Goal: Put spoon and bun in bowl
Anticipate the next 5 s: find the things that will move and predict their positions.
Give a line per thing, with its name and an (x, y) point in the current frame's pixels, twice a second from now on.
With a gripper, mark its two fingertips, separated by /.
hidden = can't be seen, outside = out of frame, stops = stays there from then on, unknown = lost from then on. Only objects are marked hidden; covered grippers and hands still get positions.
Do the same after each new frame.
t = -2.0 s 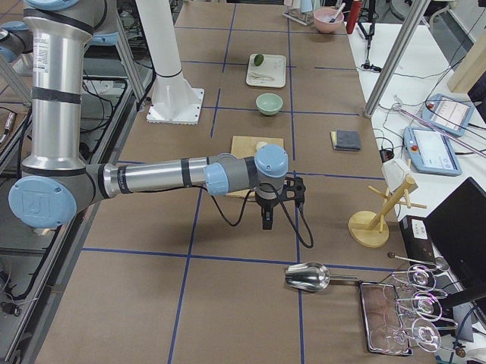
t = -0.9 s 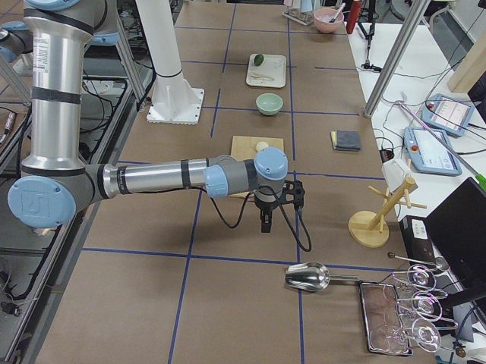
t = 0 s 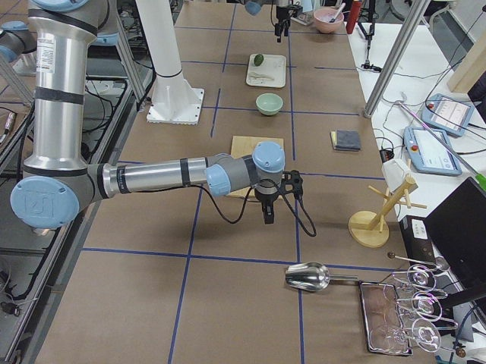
white spoon: (262, 77) (262, 77) (262, 77) (262, 77) (262, 77) (264, 77) (266, 81) (272, 97) (275, 108) stops
robot's left gripper: (284, 39)/(278, 44) (276, 61)/(270, 67) (271, 72)/(264, 78) (269, 74)/(264, 80) (267, 78)/(266, 79) (269, 79)/(269, 80) (274, 92)/(273, 93) (278, 100)/(278, 101) (278, 93)/(272, 98) (281, 73)/(273, 79) (280, 62)/(272, 68)
robot's right gripper: (264, 197)/(268, 220) (264, 196)/(267, 219) (264, 195)/(268, 218) (264, 195)/(268, 218) (264, 195)/(268, 218) (264, 193)/(269, 216) (265, 191)/(270, 214) (266, 190)/(270, 213) (265, 182)/(268, 204) (269, 150)/(267, 168) (265, 134)/(262, 149)

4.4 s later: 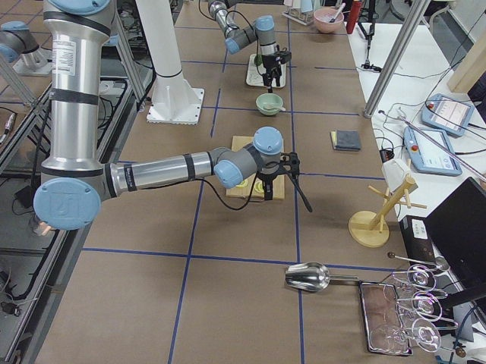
round white bun: hidden hidden hidden (262, 146) (264, 141) (270, 109) (268, 107) (265, 105) stops
robot's left gripper: (279, 79)/(272, 85) (280, 63)/(273, 69) (280, 61)/(272, 67) (279, 61)/(272, 67) (279, 60)/(272, 66) (278, 58)/(270, 64) (277, 58)/(270, 64) (277, 59)/(270, 64) (278, 52)/(270, 58) (286, 27)/(278, 35) (288, 0)/(280, 7)
robot's right gripper: (268, 158)/(268, 178) (266, 135)/(264, 151) (261, 138)/(259, 152) (260, 144)/(259, 151) (262, 136)/(262, 139) (268, 109)/(267, 111) (270, 97)/(270, 99) (269, 92)/(265, 103) (271, 114)/(267, 130) (275, 153)/(276, 172) (277, 187)/(282, 209)

